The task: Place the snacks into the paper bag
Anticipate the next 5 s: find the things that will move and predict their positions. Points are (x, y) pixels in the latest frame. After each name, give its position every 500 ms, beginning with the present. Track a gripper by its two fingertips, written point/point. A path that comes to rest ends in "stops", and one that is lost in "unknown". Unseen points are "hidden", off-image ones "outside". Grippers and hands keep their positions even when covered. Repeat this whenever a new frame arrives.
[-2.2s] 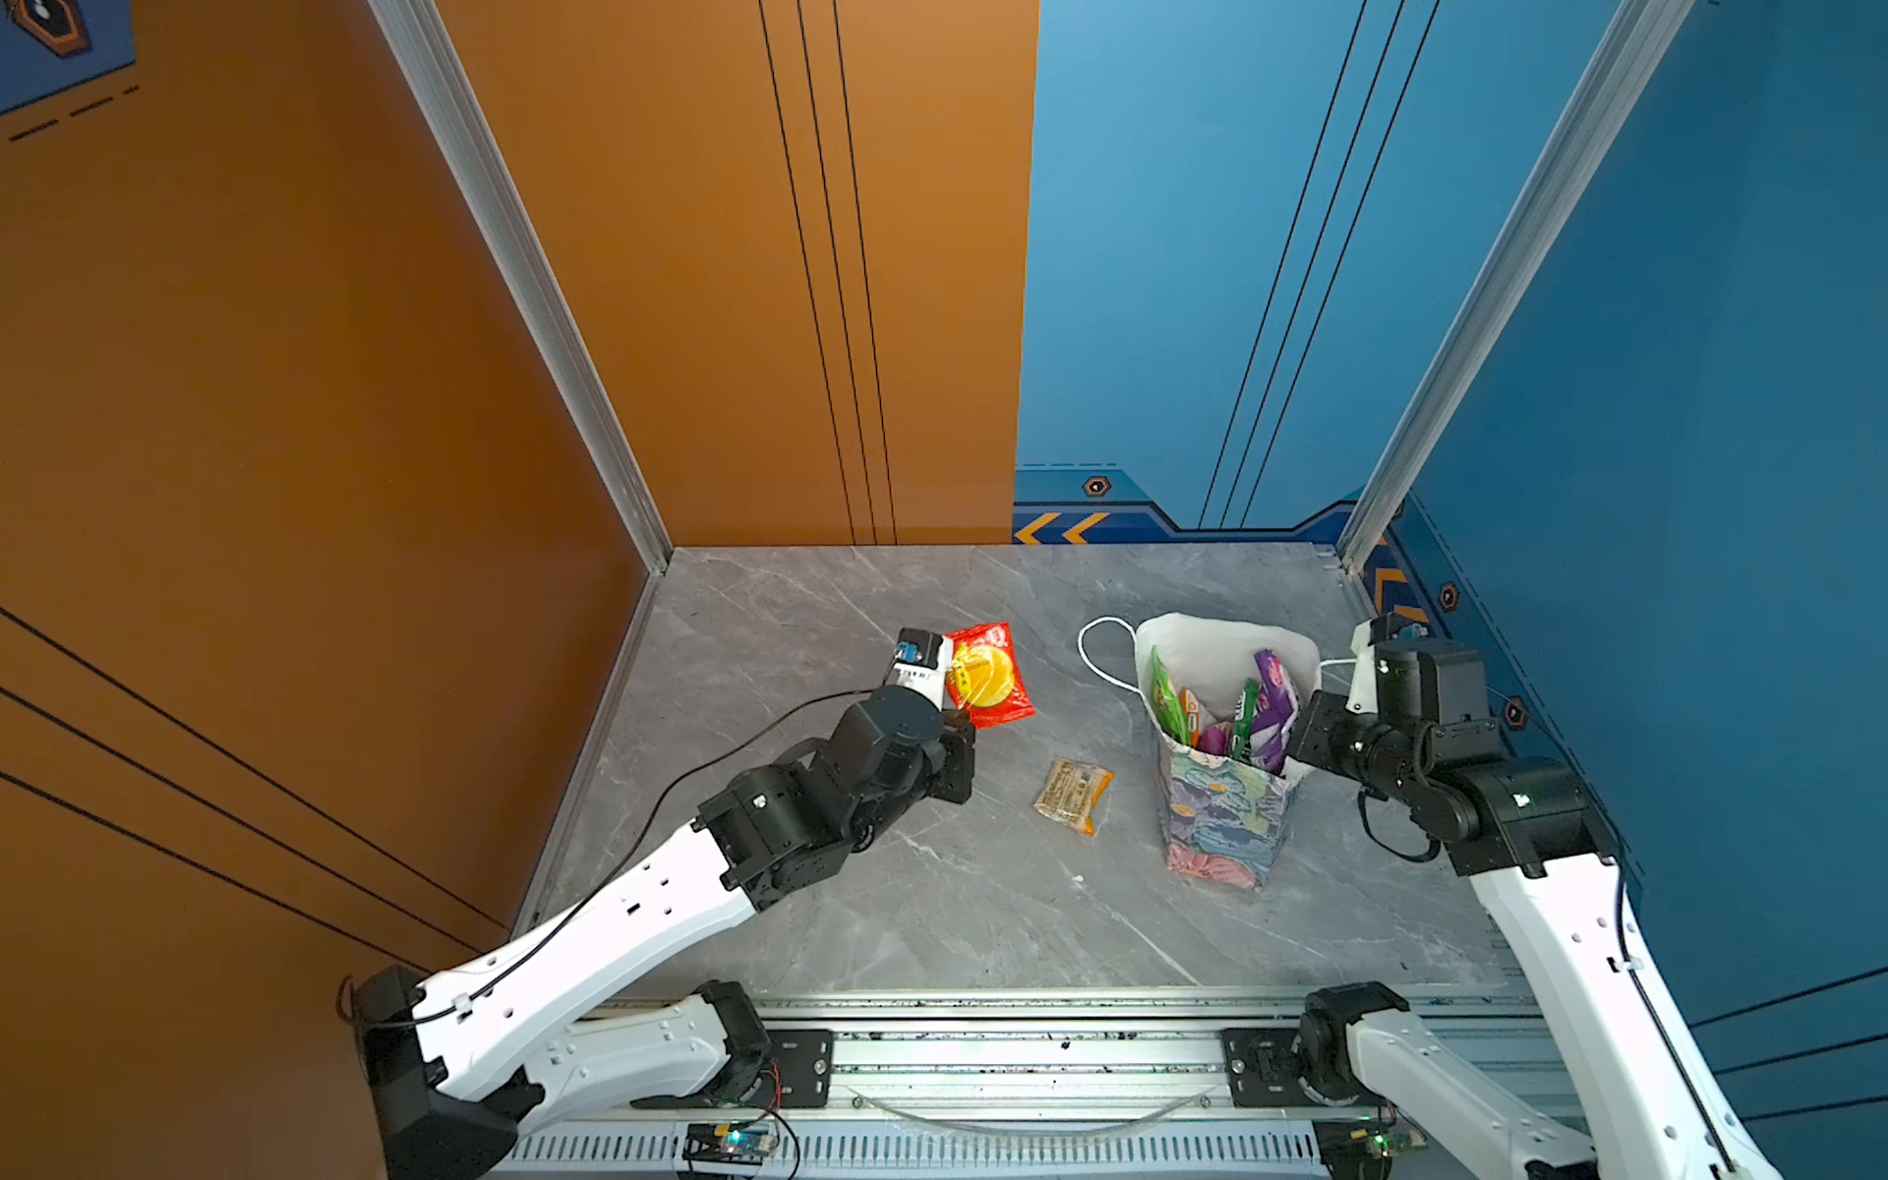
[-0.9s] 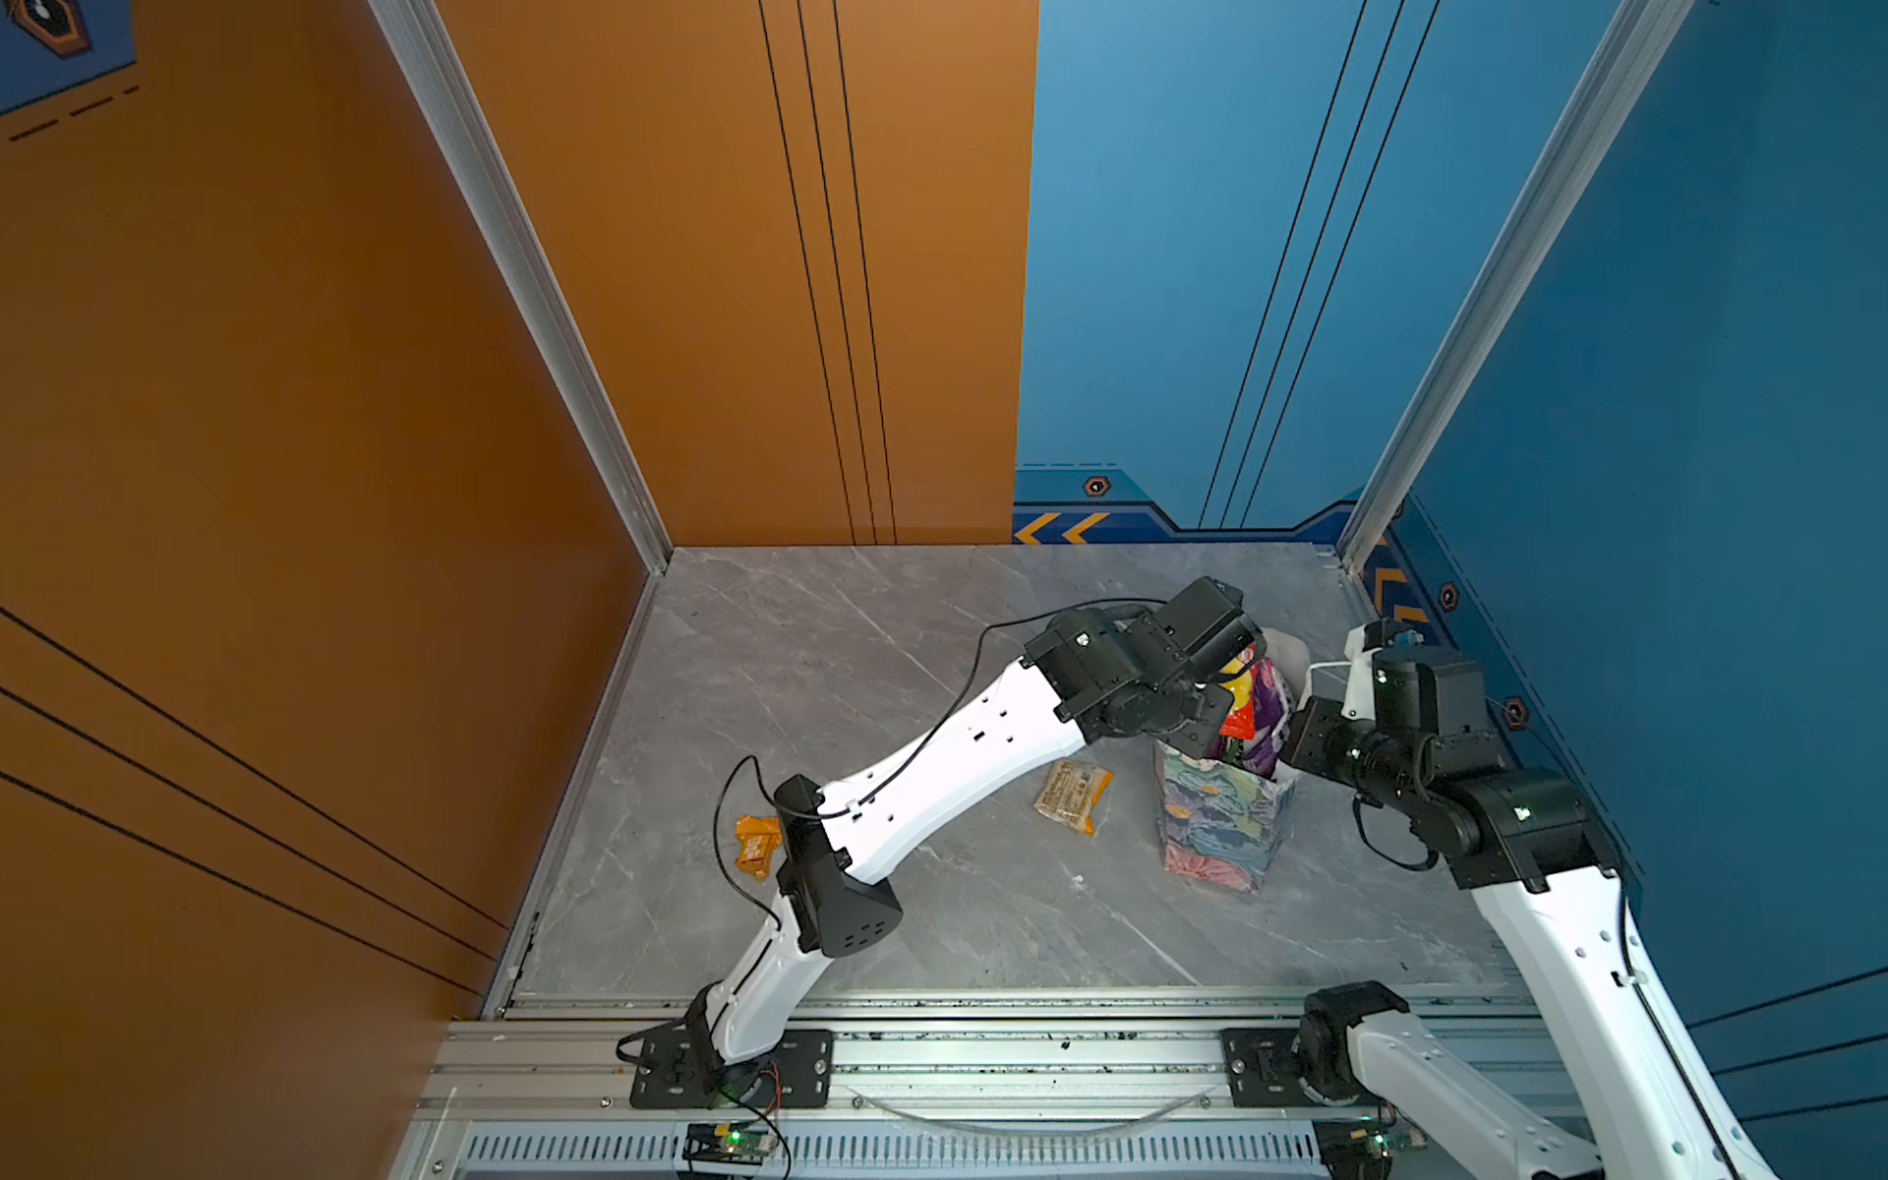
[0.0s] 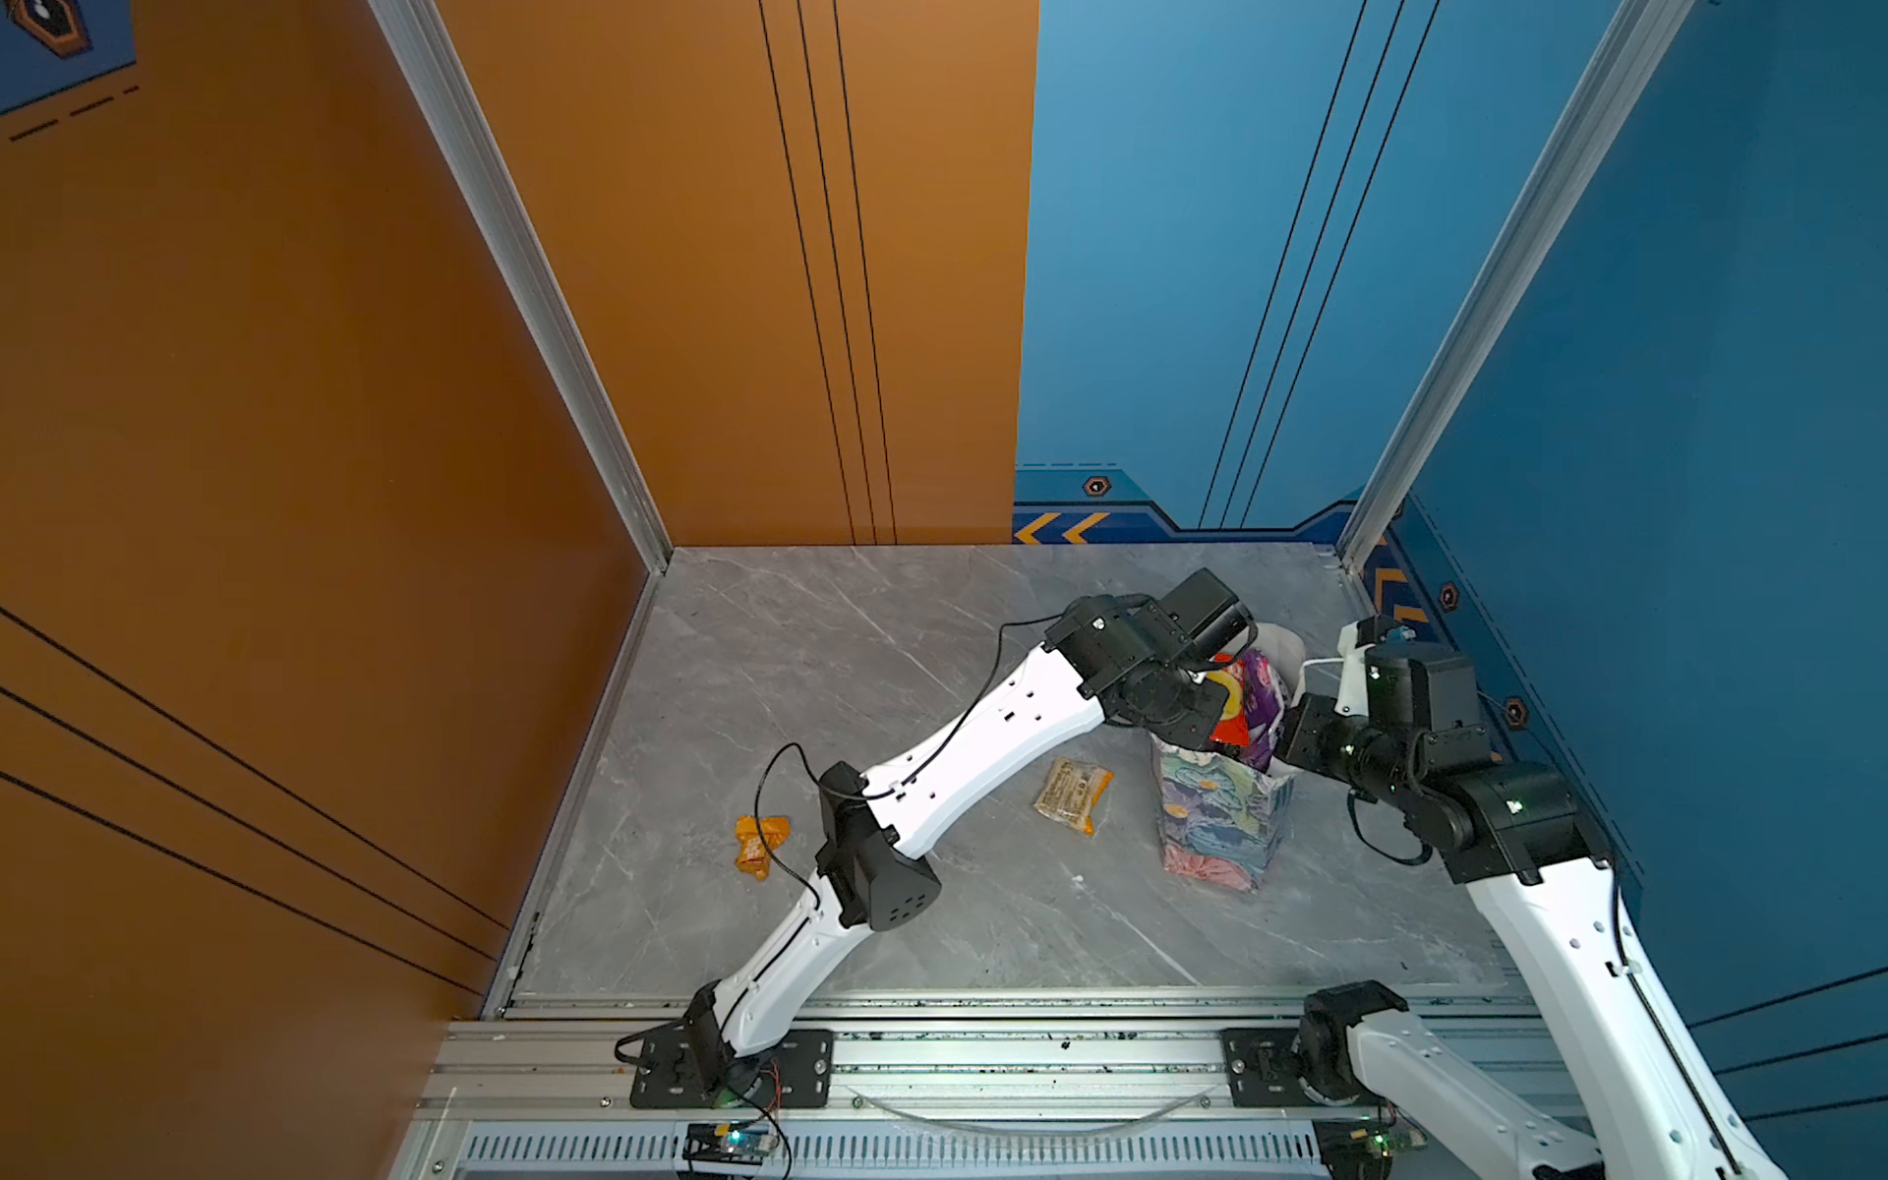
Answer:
red and yellow chip bag: (1224, 708) (1212, 717) (1201, 717) (1199, 715) (1182, 712) (1138, 710) (1095, 710) (1100, 722) (1100, 729) stops
tan snack packet: (1074, 794) (1074, 794) (1074, 794) (1074, 794) (1074, 794) (1035, 790) (982, 785) stops
colorful paper bag: (1224, 752) (1221, 752) (1221, 752) (1221, 752) (1207, 749) (1157, 743) (1104, 739) stops
purple snack bag: (1260, 717) (1257, 714) (1257, 714) (1257, 714) (1235, 709) (1188, 704) (1145, 703) (1150, 708) stops
robot's left gripper: (1187, 717)/(1189, 718) (1172, 703)/(1210, 722) (1116, 648)/(1172, 672) (1111, 660)/(1149, 675) (1125, 676)/(1126, 676) (1044, 669)/(1045, 669) (1055, 675)/(1057, 676) (1040, 678)/(1072, 682) (1032, 678)/(1103, 706) (787, 681)/(862, 681) (793, 795)/(848, 767)
robot's right gripper: (1286, 717)/(1288, 717) (1285, 715)/(1286, 716) (1285, 715)/(1287, 716) (1284, 715)/(1286, 716) (1271, 711)/(1273, 712) (1192, 704)/(1194, 704) (1177, 706)/(1178, 706) (1198, 706)/(1200, 706) stops

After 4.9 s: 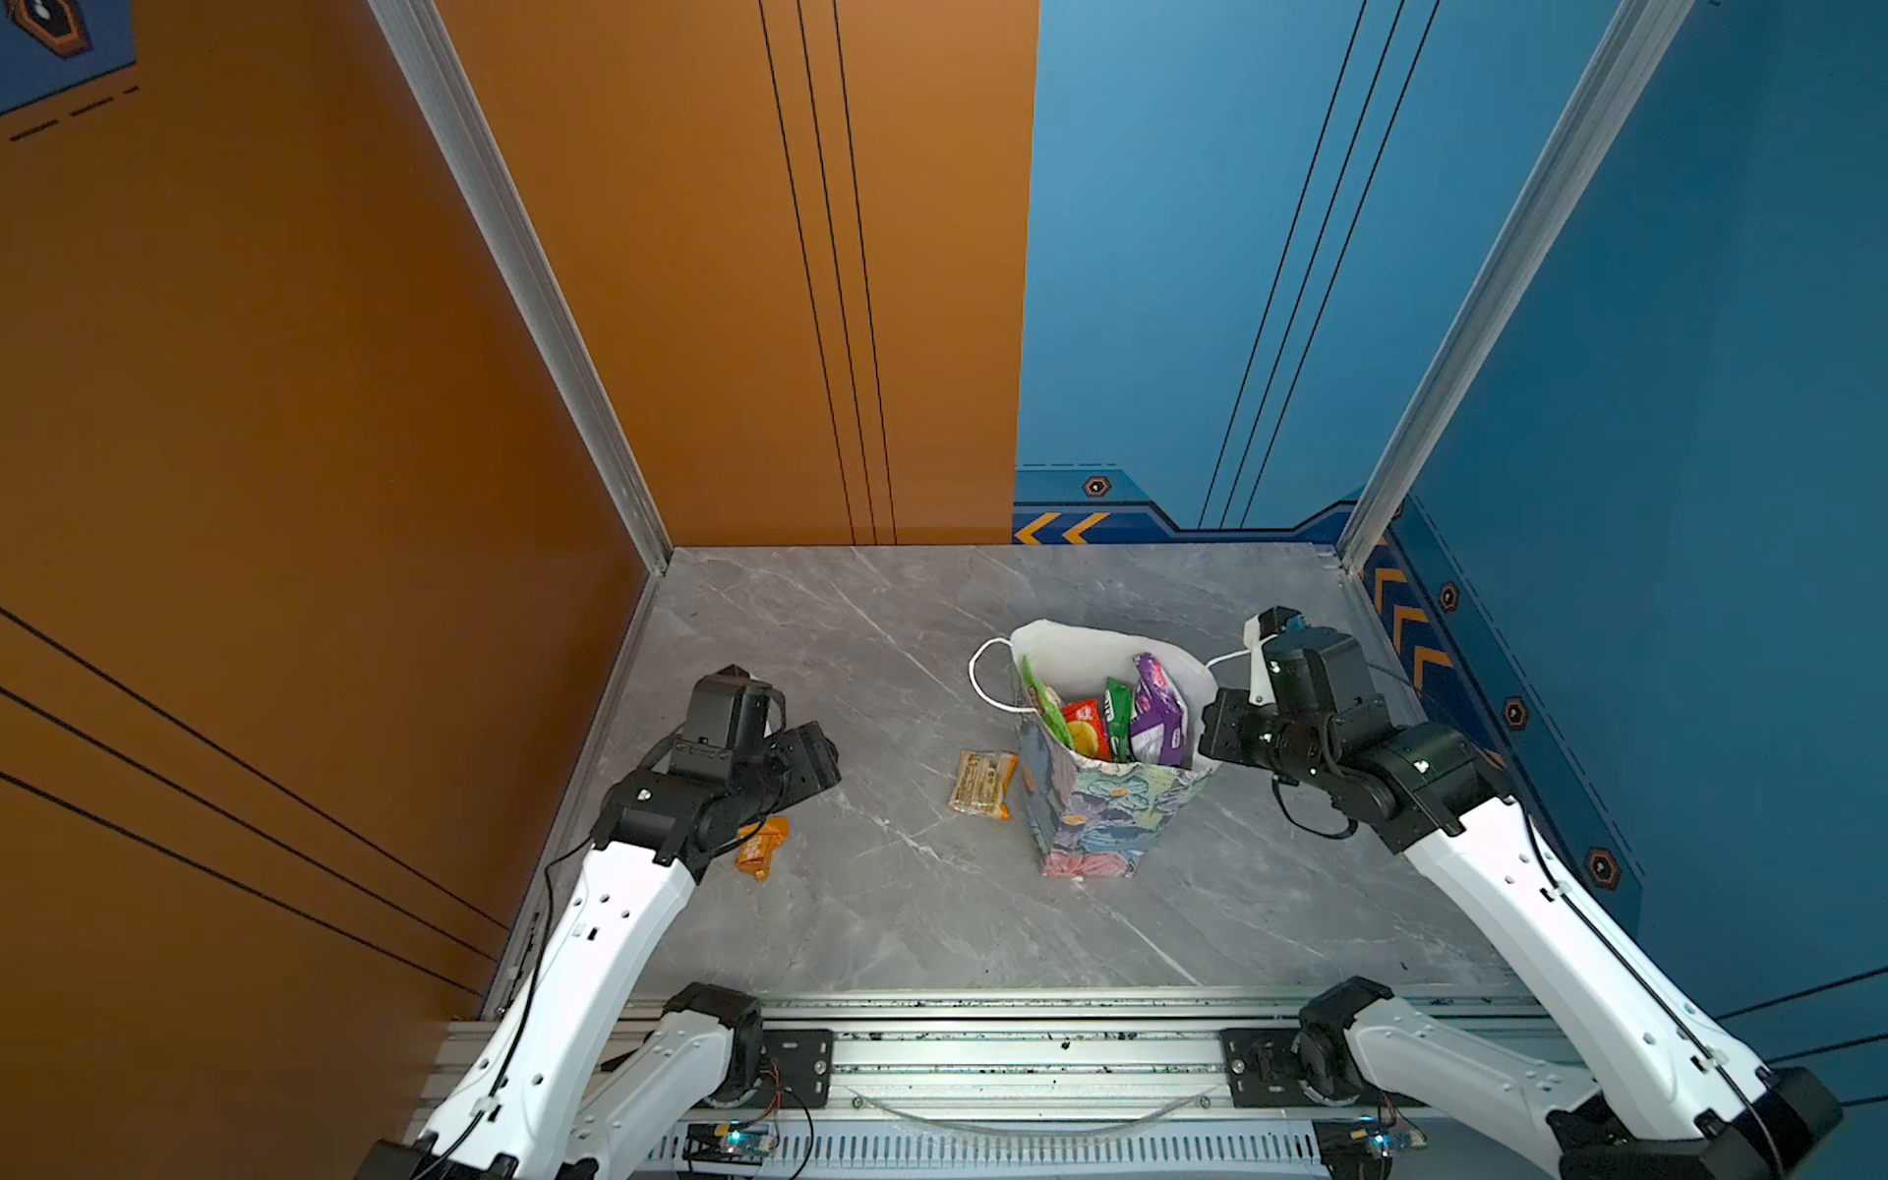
tan snack packet: (982, 785) (982, 785) (982, 785) (982, 785) (971, 788) (920, 735) (896, 688) (981, 661) (1066, 634) hidden hidden
robot's left gripper: (778, 779)/(836, 752) (879, 815)/(924, 789) (949, 805)/(981, 784) (962, 800)/(968, 796) (954, 802)/(955, 802) (922, 777)/(923, 776) (862, 685)/(863, 685) (933, 632)/(934, 632) (1049, 655)/(1050, 656) (1083, 679)/(1084, 680) (1106, 698)/(1107, 698)

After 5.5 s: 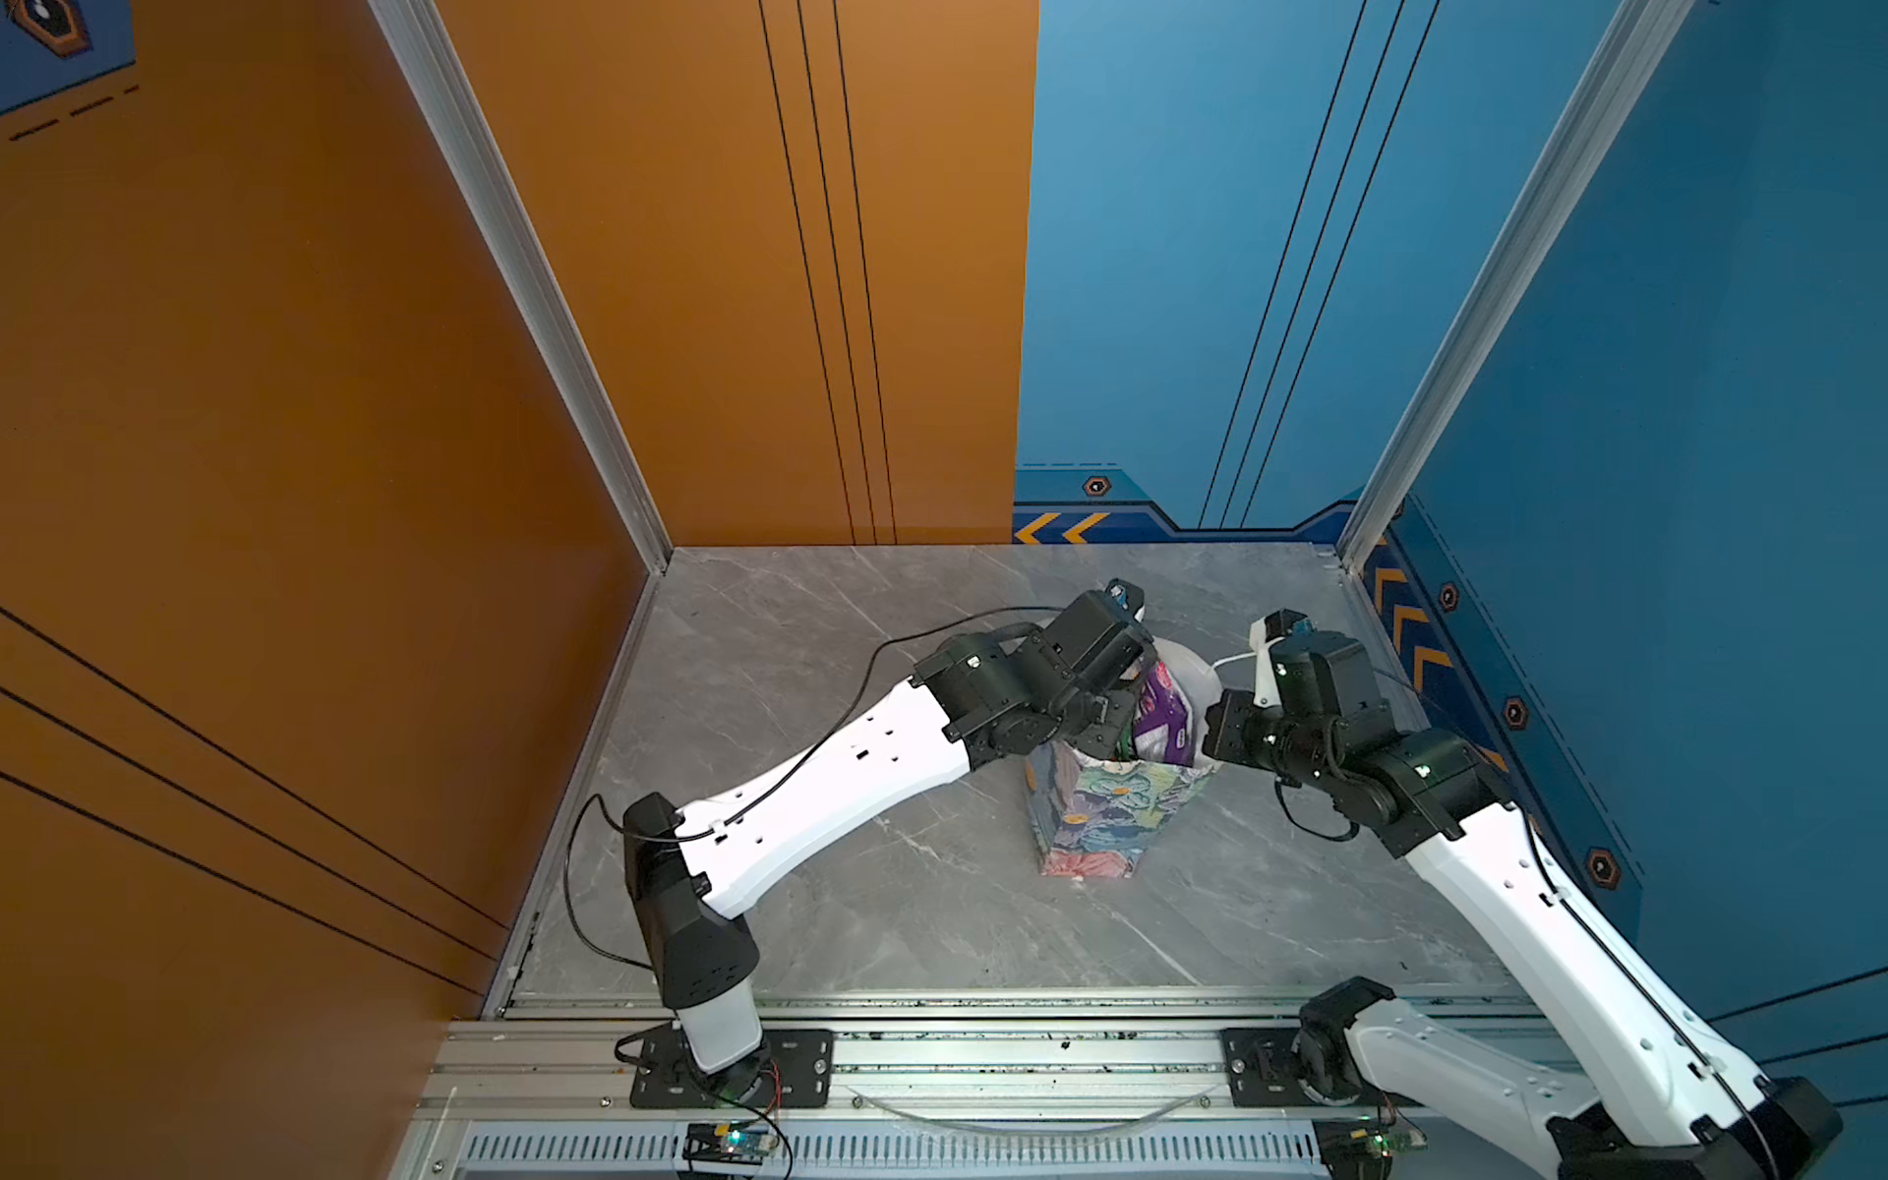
small orange snack packet: hidden hidden (761, 847) (761, 847) (761, 847) (761, 847) (773, 847) (778, 847) (784, 840) (791, 832) (811, 696)
robot's left gripper: (1099, 698)/(1101, 698) (1072, 686)/(1109, 705) (1008, 664)/(1071, 692) (812, 655)/(886, 649) (724, 776)/(786, 743) (727, 853)/(784, 804) (759, 856)/(815, 815) (764, 852)/(804, 828) (779, 845)/(799, 833) (782, 835)/(803, 823) (794, 757)/(817, 747)

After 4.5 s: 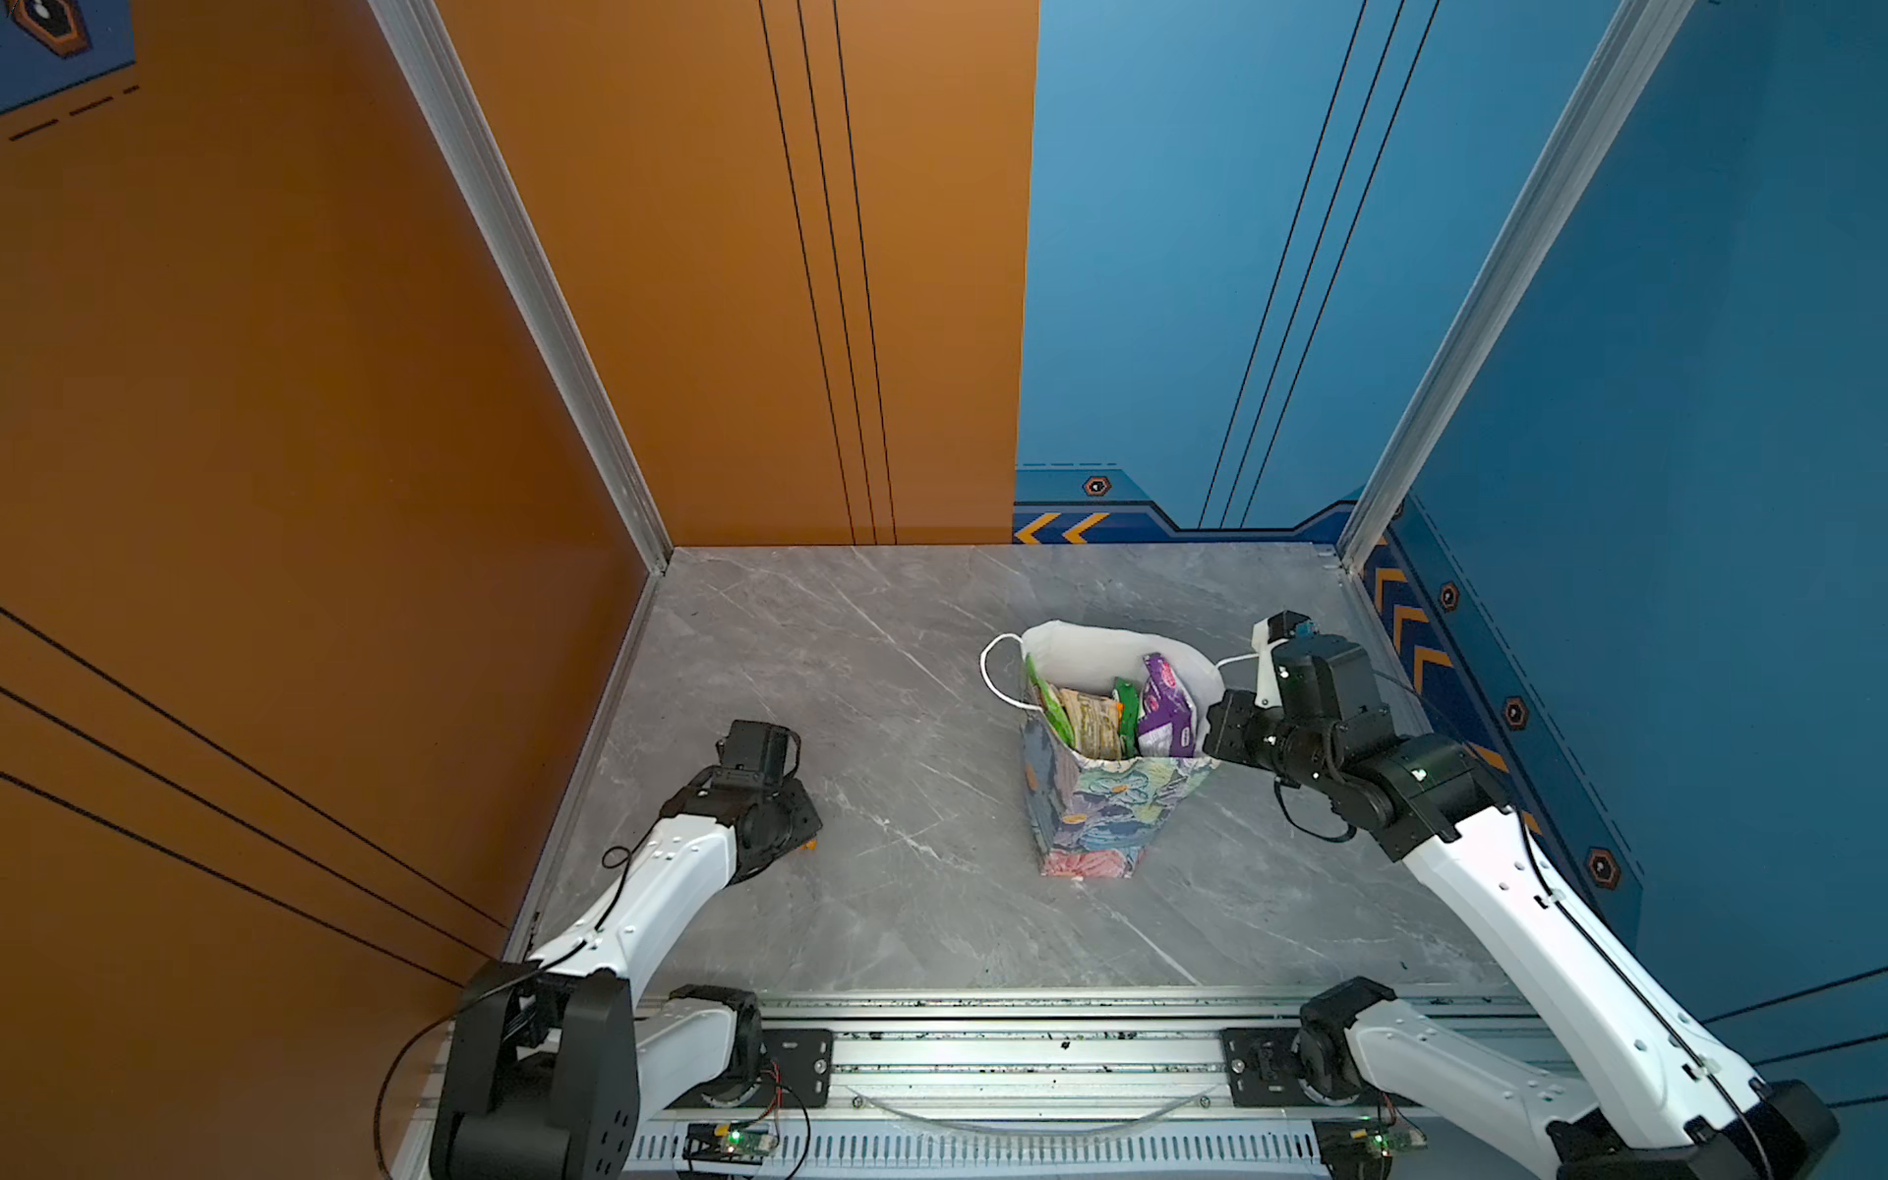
tan snack packet: (1089, 726) (1089, 726) (1089, 726) (1089, 726) (1089, 726) (1089, 729) (1085, 731) (1082, 730) (1078, 729) (1063, 720) (1027, 694)
small orange snack packet: (791, 832) (811, 696) (900, 643) (1048, 625) (1146, 658) hidden (1115, 723) (1113, 719) (1109, 715) (1085, 703) (1046, 682)
colorful paper bag: (1115, 746) (1115, 746) (1115, 746) (1115, 746) (1115, 746) (1115, 746) (1115, 746) (1115, 746) (1112, 745) (1092, 728) (1055, 703)
purple snack bag: (1165, 714) (1165, 714) (1165, 714) (1165, 714) (1165, 714) (1165, 714) (1165, 714) (1165, 714) (1161, 711) (1121, 689) (1078, 663)
robot's left gripper: (782, 835)/(803, 823) (794, 757)/(817, 747) (878, 654)/(905, 650) (1056, 615)/(1087, 622) (1123, 665)/(1151, 675) (1120, 692)/(1147, 702) (1102, 685)/(1156, 709) (1013, 645)/(1083, 671) (985, 671)/(1039, 686) (1052, 673)/(1059, 674) (1005, 622)/(1006, 622)
robot's right gripper: (1210, 713)/(1212, 714) (1210, 713)/(1212, 713) (1210, 713)/(1212, 714) (1209, 714)/(1210, 714) (1208, 714)/(1210, 714) (1209, 713)/(1210, 714) (1208, 713)/(1210, 714) (1208, 713)/(1210, 713) (1205, 712)/(1206, 712) (1153, 681)/(1155, 681) (1102, 645)/(1104, 645)

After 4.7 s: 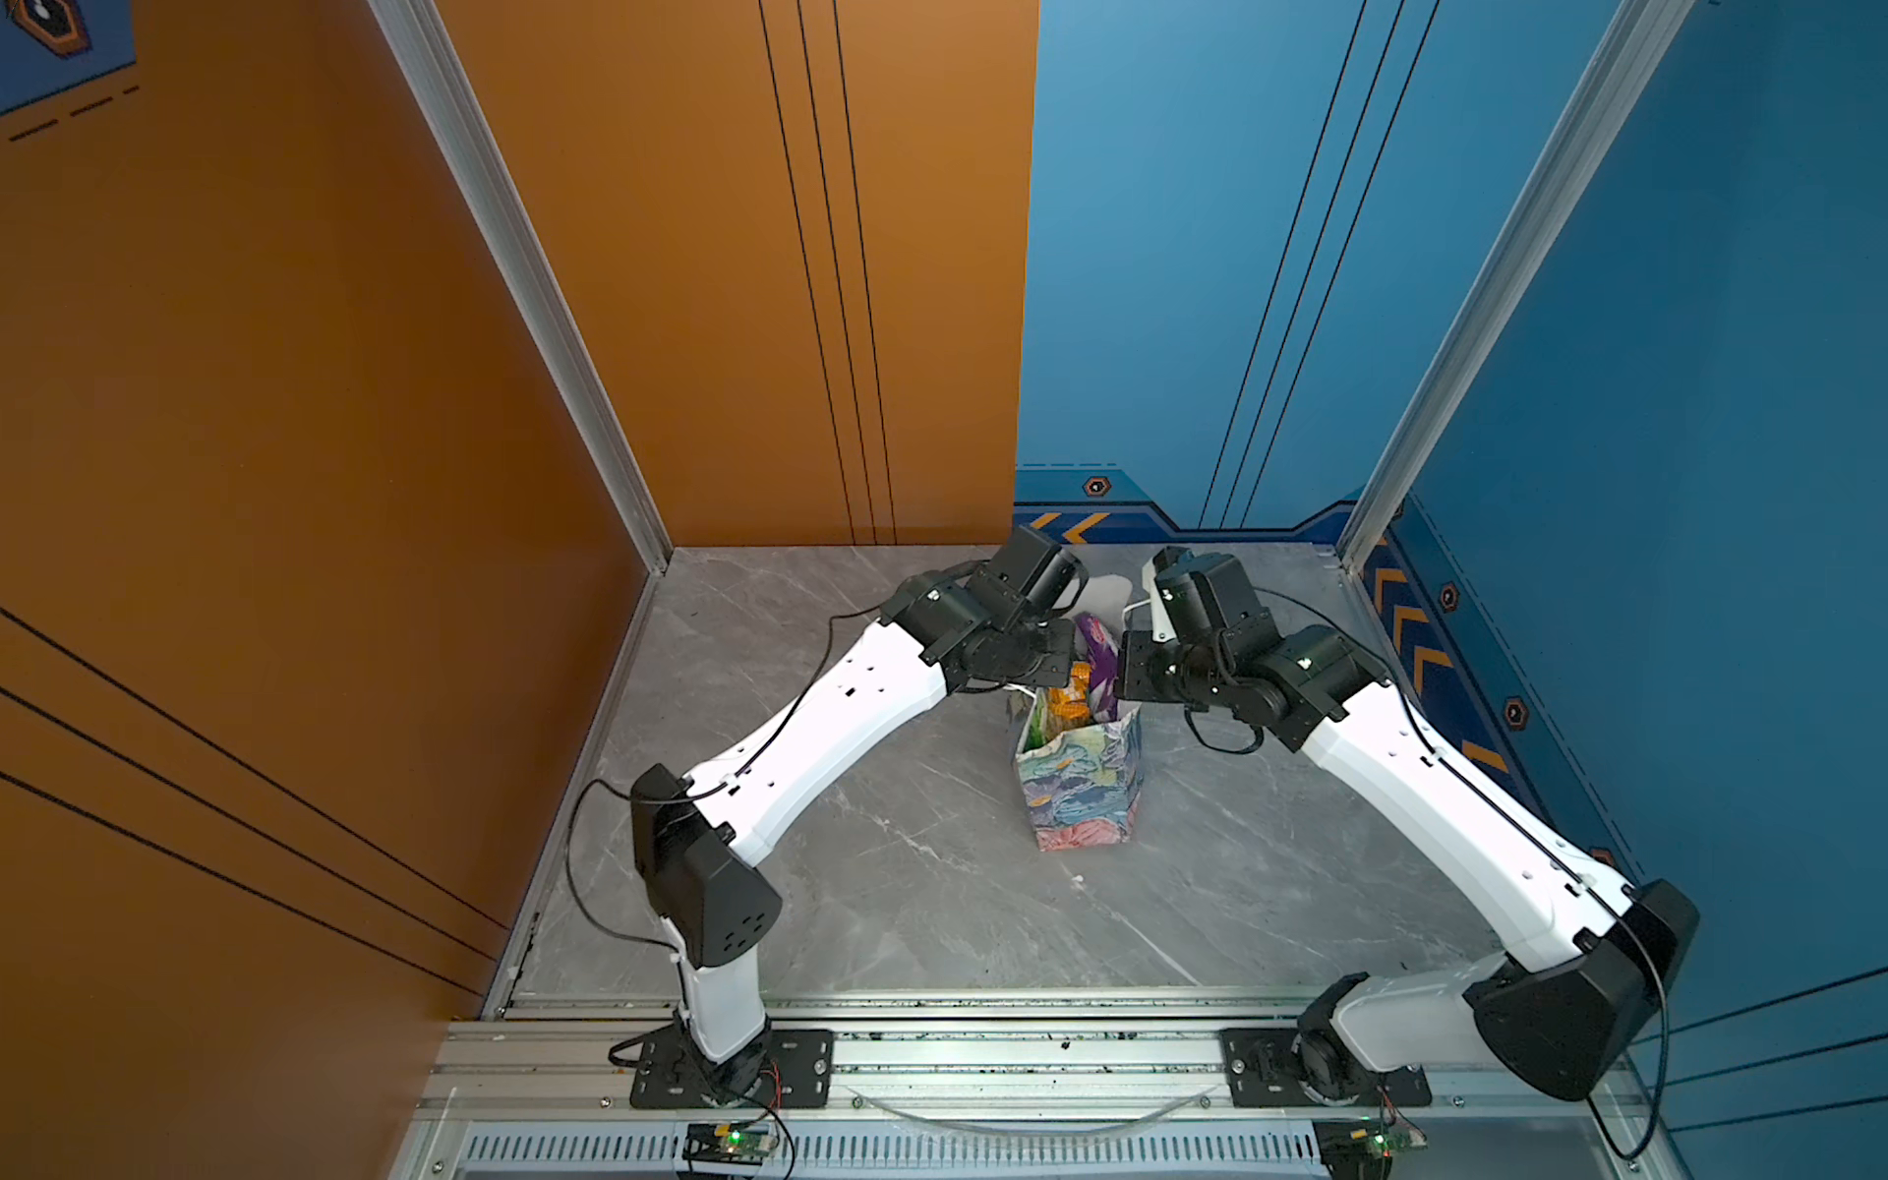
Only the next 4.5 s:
tan snack packet: (1053, 714) (1009, 681) stops
small orange snack packet: (1071, 696) (1030, 673) stops
colorful paper bag: (1080, 717) (1038, 693) stops
purple snack bag: (1097, 676) (1065, 655) (1077, 655) stops
robot's left gripper: (1046, 656)/(1048, 656) (995, 623)/(999, 623) (986, 622)/(1014, 617) (974, 616)/(1026, 610) (883, 593)/(962, 581) (725, 709)/(807, 684) (705, 725)/(780, 707) (733, 725)/(805, 721) stops
robot's right gripper: (1119, 661)/(1121, 661) (1090, 647)/(1091, 648) (1075, 634)/(1107, 636) (1104, 610)/(1160, 616) (1160, 607)/(1231, 618) (1257, 663)/(1342, 680) (1251, 705)/(1335, 720) (1225, 718)/(1303, 723) (1233, 707)/(1308, 716) (1237, 704)/(1312, 717)

